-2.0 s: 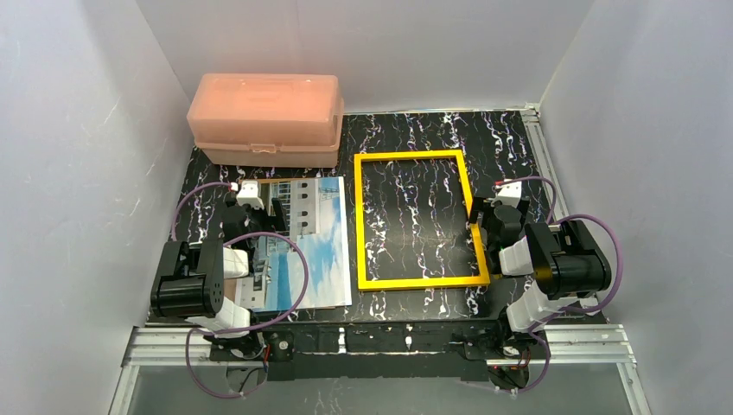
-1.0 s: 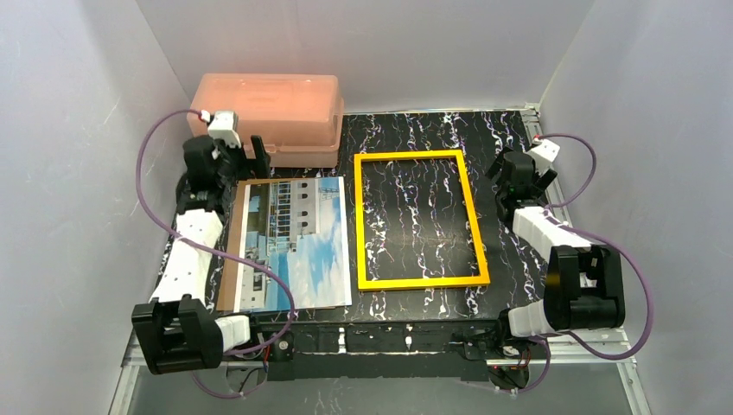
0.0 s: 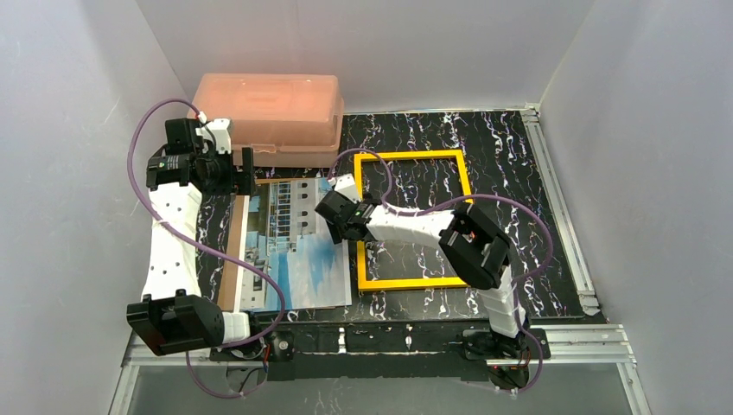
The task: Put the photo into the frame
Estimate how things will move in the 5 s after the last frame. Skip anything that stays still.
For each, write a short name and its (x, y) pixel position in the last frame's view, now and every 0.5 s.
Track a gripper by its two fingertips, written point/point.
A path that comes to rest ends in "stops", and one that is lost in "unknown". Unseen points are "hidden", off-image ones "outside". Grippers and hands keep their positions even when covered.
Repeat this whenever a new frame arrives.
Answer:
yellow wooden picture frame: (418, 219) (418, 219) (415, 203) (407, 184) (379, 166) (350, 149) (345, 152) (353, 167) (360, 180) (370, 192) (413, 212)
left gripper: (247, 149)/(230, 154) (252, 153)/(237, 157) (260, 154)/(255, 176) (272, 156)/(278, 194) (301, 161)/(306, 188) (330, 166)/(334, 182) (332, 174)/(337, 185) (320, 185)/(325, 195) (311, 192)/(315, 200) (310, 195)/(314, 203) (309, 200)/(315, 210)
right gripper: (334, 241)/(346, 238) (343, 241)/(355, 241) (352, 215)/(362, 218) (357, 184)/(366, 187) (349, 153)/(356, 157) (340, 122)/(346, 127) (347, 117)/(352, 123) (362, 128)/(368, 134) (382, 148)/(389, 153) (406, 177)/(413, 183) (437, 183)/(445, 190)

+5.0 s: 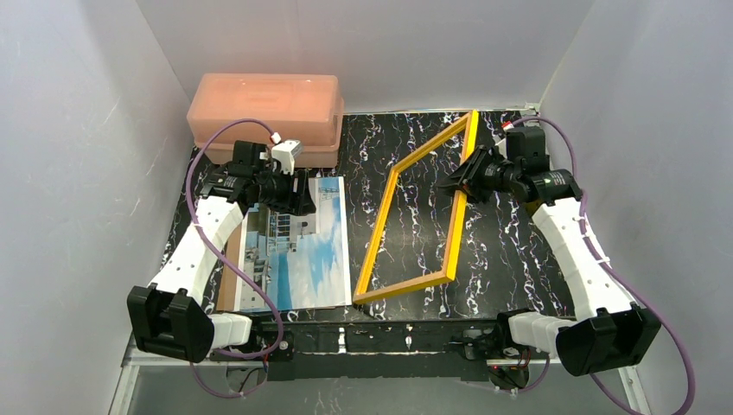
left gripper: (309, 201)/(315, 211) (308, 202)/(314, 212) (307, 202)/(312, 212) (304, 203)/(309, 212) (301, 203)/(307, 212) (298, 204)/(304, 213) (286, 203)/(291, 213) (246, 206)/(250, 217) (229, 219)/(230, 230) (224, 221)/(223, 231) (219, 224)/(215, 233)
right gripper: (440, 182)/(448, 189) (435, 178)/(444, 185) (444, 185)/(455, 191) (463, 211)/(474, 215) (466, 215)/(478, 217) (458, 202)/(471, 204) (429, 196)/(445, 197) (371, 218)/(384, 221) (348, 231)/(361, 235) (338, 234)/(353, 237) (329, 237)/(345, 239)

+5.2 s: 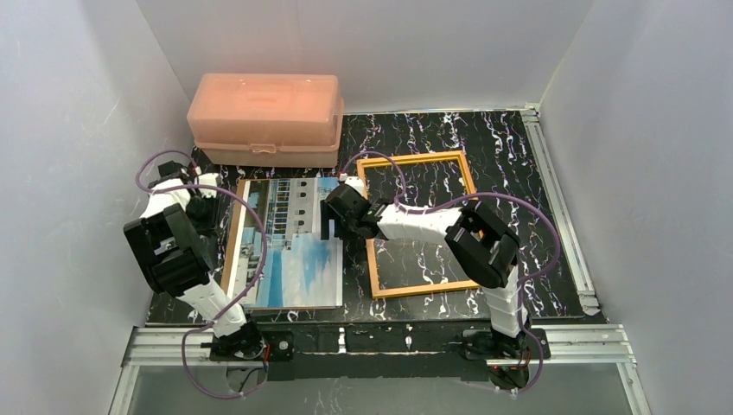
right gripper: (324, 238)/(341, 240) (317, 235)/(341, 244) (310, 232)/(340, 249) (320, 242)/(348, 256) (324, 252)/(352, 266) (315, 260)/(345, 274) (309, 264)/(340, 279) (305, 257)/(335, 271) (296, 246)/(324, 259) (297, 251)/(324, 262) (304, 248)/(321, 256)

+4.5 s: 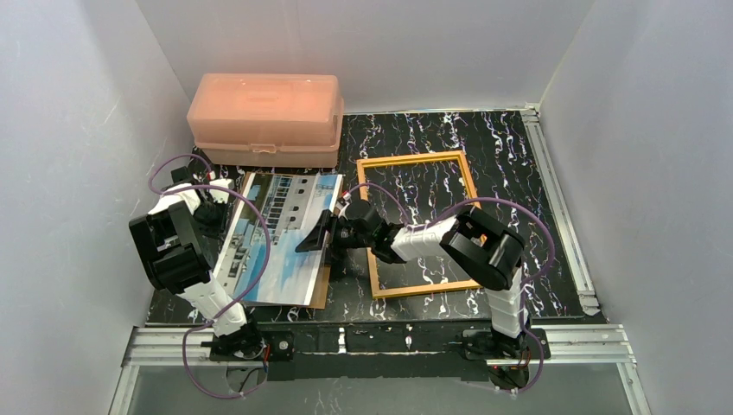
yellow wooden picture frame: (426, 222) (426, 222) (426, 222) (426, 222) (426, 222) (426, 222) (426, 222) (426, 222) (425, 228) (424, 241) (414, 240)
clear plastic sheet: hidden hidden hidden hidden (364, 206) (384, 197) (416, 176) (434, 170) (437, 177) (431, 187) (424, 193)
left gripper: (226, 230)/(219, 237) (226, 230)/(219, 237) (226, 231)/(220, 238) (231, 232)/(224, 239) (236, 233)/(229, 241) (261, 227)/(254, 238) (321, 210)/(313, 228) (364, 207)/(354, 229) (381, 217)/(371, 237) (374, 225)/(365, 238) (361, 227)/(354, 236)
right gripper: (297, 251)/(324, 263) (305, 247)/(321, 256) (317, 241)/(324, 247) (348, 225)/(355, 230) (380, 210)/(386, 214) (413, 192)/(420, 195) (441, 167)/(446, 171) (457, 162)/(462, 166) (460, 171)/(465, 176) (454, 178)/(459, 183) (448, 180)/(453, 184)

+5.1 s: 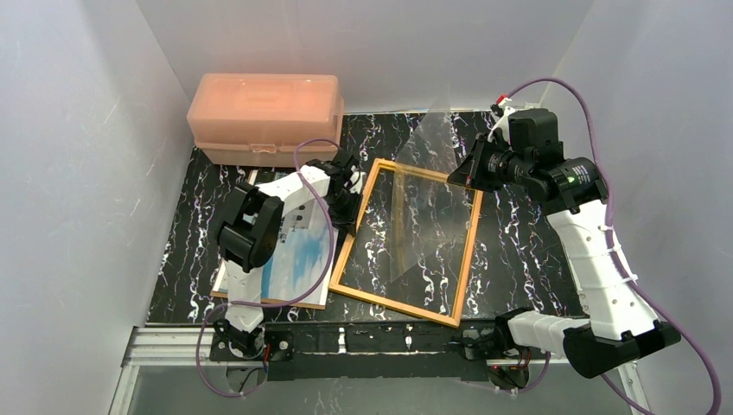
clear plastic sheet: (423, 193) (419, 193) (417, 191) (412, 186) (396, 169) (381, 154) (371, 150) (368, 152) (365, 154) (366, 159) (368, 165)
left gripper: (356, 227)/(349, 235) (354, 228)/(347, 236) (350, 230)/(345, 237) (346, 219)/(342, 230) (339, 189)/(336, 198) (333, 160)/(331, 166) (326, 143)/(325, 148) (318, 143)/(317, 148) (311, 143)/(309, 148) (308, 149)/(307, 154) (308, 158)/(307, 162)
right gripper: (447, 179)/(451, 183) (443, 179)/(448, 183) (442, 179)/(447, 183) (438, 174)/(442, 178) (431, 161)/(435, 166) (425, 149)/(429, 154) (421, 146)/(424, 150) (419, 155)/(423, 160) (417, 164)/(421, 169) (414, 165)/(417, 170) (410, 164)/(414, 168)

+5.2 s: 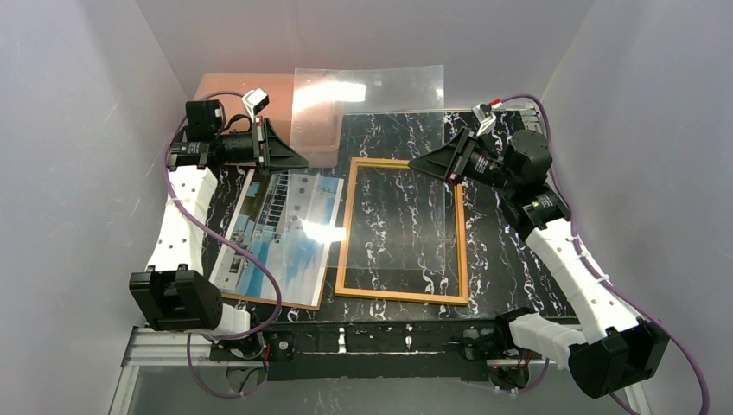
clear plastic sheet: (369, 167) (378, 180) (395, 206) (397, 210) (399, 213) (400, 213) (400, 213) (402, 213) stops
left gripper: (308, 162)/(307, 166) (317, 177)/(300, 189) (321, 222)/(296, 225) (326, 225)/(308, 228) (332, 227)/(322, 230) (335, 227)/(326, 231) (337, 229)/(330, 232) (340, 232)/(334, 233) stops
right gripper: (409, 163)/(412, 167) (417, 173)/(420, 178) (423, 195)/(426, 198) (427, 193)/(430, 197) (431, 192)/(435, 195) (431, 191)/(434, 195) (431, 191)/(435, 195) (434, 192)/(438, 195) stops

